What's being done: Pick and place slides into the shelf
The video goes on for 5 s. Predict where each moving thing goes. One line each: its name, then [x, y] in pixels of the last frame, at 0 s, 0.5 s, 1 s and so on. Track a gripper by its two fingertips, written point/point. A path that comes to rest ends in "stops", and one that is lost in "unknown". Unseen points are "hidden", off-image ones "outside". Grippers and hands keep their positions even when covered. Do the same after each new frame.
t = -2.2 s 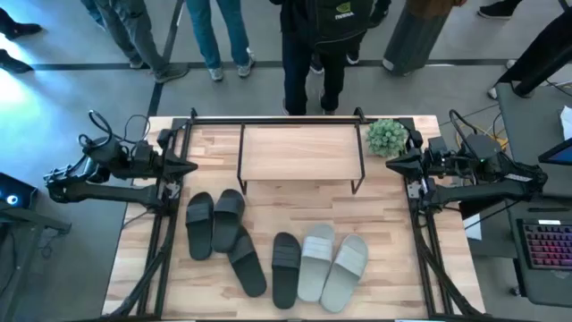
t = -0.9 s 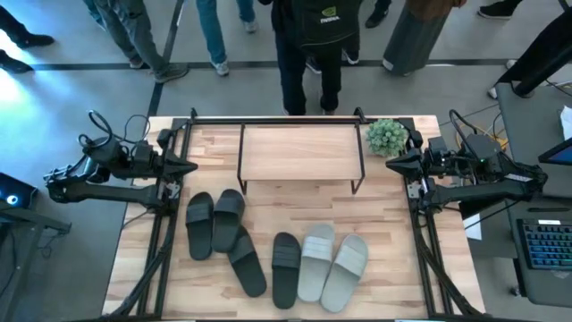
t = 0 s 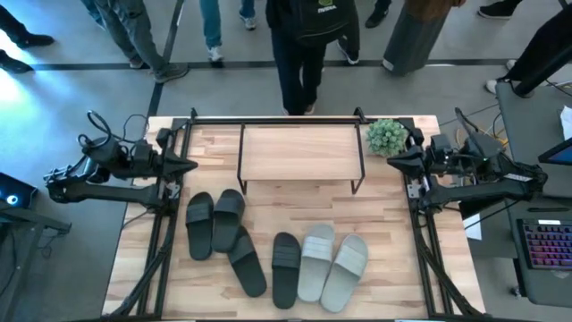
light grey slide sandal: [344, 274] [344, 274] [344, 274] [344, 274] [344, 274] [344, 274] [344, 274] [343, 273] [340, 264] [336, 256] [336, 229]
robot's left gripper: [203, 164]/[203, 164] [185, 133]/[185, 133] [151, 116]/[151, 116] [180, 132]/[180, 132] [185, 137]/[185, 137] [196, 145]/[196, 145] [196, 141]/[196, 141] [196, 138]/[196, 138] stops
robot's right gripper: [386, 161]/[386, 160] [392, 149]/[391, 148] [378, 136]/[378, 135] [327, 170]/[327, 168] [352, 233]/[358, 225] [356, 266]/[363, 258] [346, 270]/[355, 260] [347, 265]/[355, 254] [355, 252]/[356, 251] [347, 245]/[347, 245] [336, 186]/[336, 186]

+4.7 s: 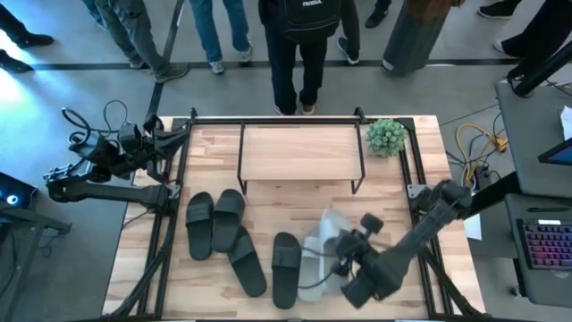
light grey slide sandal: [335, 252] [337, 213] [338, 173] [340, 157] [341, 157] [342, 157] [342, 154] [341, 151] [339, 152] [340, 149] [341, 146]
robot's left gripper: [196, 135]/[196, 135] [195, 135]/[195, 135] [196, 131]/[196, 131] [195, 128]/[195, 128] [195, 126]/[195, 126] [194, 125]/[194, 125] [194, 125]/[194, 125] [193, 125]/[193, 125] [192, 124]/[192, 124] [186, 123]/[186, 123] [186, 123]/[186, 123]
robot's right gripper: [340, 229]/[340, 228] [339, 169]/[339, 168] [336, 145]/[336, 145] [339, 139]/[339, 139] [341, 136]/[341, 136] [340, 140]/[340, 137] [339, 140]/[341, 131] [345, 137]/[349, 128] [341, 137]/[345, 129] [347, 137]/[351, 129] [348, 150]/[353, 141]

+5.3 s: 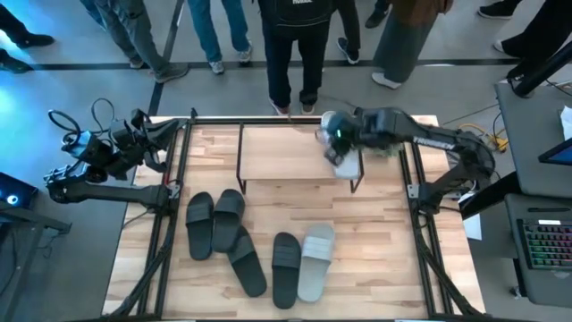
light grey slide sandal: [316, 263] [316, 263] [316, 263] [316, 263] [316, 263] [316, 263] [316, 263] [316, 263] [315, 262] [315, 253] [311, 245]
robot's left gripper: [186, 123]/[186, 123] [185, 123]/[185, 123] [185, 122]/[185, 122] [186, 123]/[186, 123] [185, 123]/[185, 123] [186, 123]/[186, 123] [187, 123]/[187, 123] [188, 124]/[188, 124] [188, 124]/[188, 124] [189, 124]/[189, 124] [200, 127]/[200, 127]
robot's right gripper: [334, 142]/[339, 136] [314, 132]/[317, 126] [315, 136]/[317, 131] [319, 135]/[321, 130] [302, 147]/[303, 139] [332, 197]/[334, 189] [335, 253]/[336, 245] [324, 264]/[325, 256] [318, 254]/[320, 247] [317, 239]/[318, 235] [316, 229]/[316, 229]

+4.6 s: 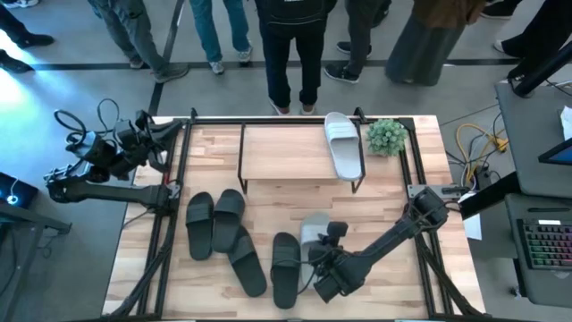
light grey slide sandal: [315, 251] [310, 243] [310, 195] [309, 159] [308, 148] [310, 143] [315, 143] stops
robot's left gripper: [190, 125]/[190, 125] [202, 128]/[202, 128] [198, 127]/[198, 127] [198, 127]/[198, 127] [198, 127]/[198, 127] [196, 126]/[196, 126] stops
robot's right gripper: [317, 235]/[318, 234] [316, 224]/[316, 224] [315, 179]/[315, 179] [311, 141]/[311, 140] [309, 129]/[309, 129] [312, 129]/[312, 129] [319, 127]/[319, 125] [318, 131]/[319, 123] [313, 138]/[315, 131] [294, 127]/[294, 127] [295, 128]/[295, 128]

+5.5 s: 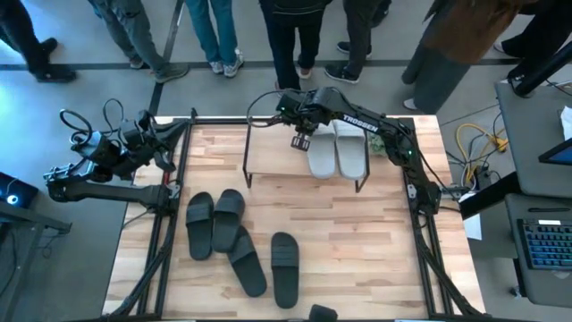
robot's left gripper: [194, 124]/[194, 124] [201, 131]/[201, 131] [213, 146]/[213, 146] [236, 150]/[236, 150] [243, 154]/[243, 154] [245, 162]/[245, 162] [238, 159]/[238, 159] [246, 167]/[246, 167] [227, 166]/[227, 166] [205, 191]/[206, 193] [198, 208]/[199, 211]
robot's right gripper: [304, 127]/[304, 127] [286, 123]/[287, 122] [288, 150]/[289, 147] [287, 154]/[288, 153] [286, 154]/[286, 152] [290, 154]/[291, 152] [287, 151]/[288, 150] [287, 151]/[288, 150] [291, 168]/[291, 167] [291, 181]/[292, 175] [297, 184]/[304, 169]

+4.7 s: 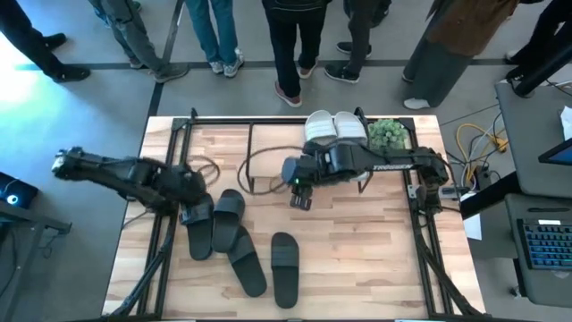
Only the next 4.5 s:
black slide sandal: [199, 226] [199, 226] [199, 226] [199, 226] [199, 224] [196, 227] [210, 199] [241, 164] [265, 146] [267, 145]
robot's left gripper: [203, 199]/[203, 203] [196, 222]/[196, 226] [195, 229]/[197, 237] [195, 218]/[200, 230] [197, 212]/[201, 219] [195, 213]/[195, 214] [206, 202]/[206, 202] [239, 146]/[239, 146] [266, 128]/[266, 128] [267, 129]/[267, 129]
robot's right gripper: [293, 183]/[296, 172] [302, 184]/[309, 168] [309, 182]/[313, 165] [309, 182]/[314, 165] [309, 182]/[314, 165] [309, 181]/[314, 165] [314, 168]/[320, 152] [317, 153]/[326, 138] [331, 141]/[341, 126] [340, 145]/[351, 130]

